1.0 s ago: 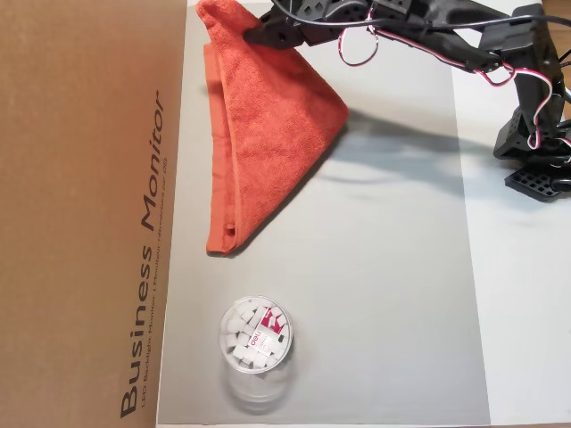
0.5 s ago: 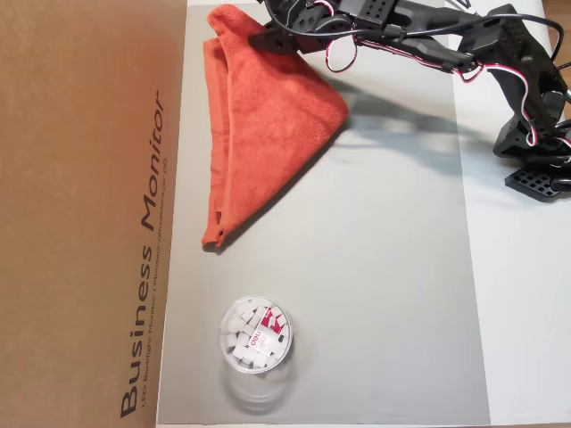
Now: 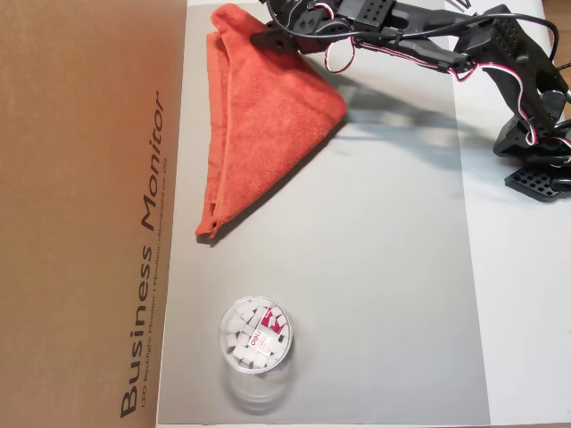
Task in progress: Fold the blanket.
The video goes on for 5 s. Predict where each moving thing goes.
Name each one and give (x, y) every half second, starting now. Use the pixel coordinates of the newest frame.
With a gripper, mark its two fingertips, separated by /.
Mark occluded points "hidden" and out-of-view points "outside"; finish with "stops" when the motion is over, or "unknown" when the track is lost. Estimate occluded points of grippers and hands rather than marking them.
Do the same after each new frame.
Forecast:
orange towel: (262, 117) (262, 118) (262, 118) (262, 118) (262, 118) (264, 121) (267, 124) (274, 128) (294, 135) (310, 139) (322, 142)
gripper: (250, 36)/(251, 34) (248, 33)/(257, 23) outside (240, 21)/(240, 21) (237, 93)/(237, 93) (262, 127)/(262, 127) (272, 135)/(272, 135) (284, 140)/(284, 140) (305, 147)/(305, 147) (326, 154)/(326, 154) (333, 152)/(333, 152)

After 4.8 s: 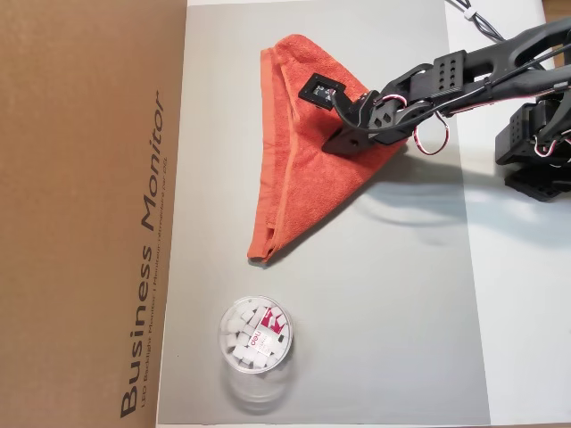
gripper: (333, 154)/(333, 154) (334, 148)/(334, 148) (318, 134)/(318, 134) (302, 106)/(302, 106) (343, 99)/(343, 99) (376, 104)/(376, 104) (398, 124)/(398, 124) (398, 140)/(398, 140) (399, 151)/(399, 151) (427, 163)/(427, 163) (427, 163)/(427, 163)

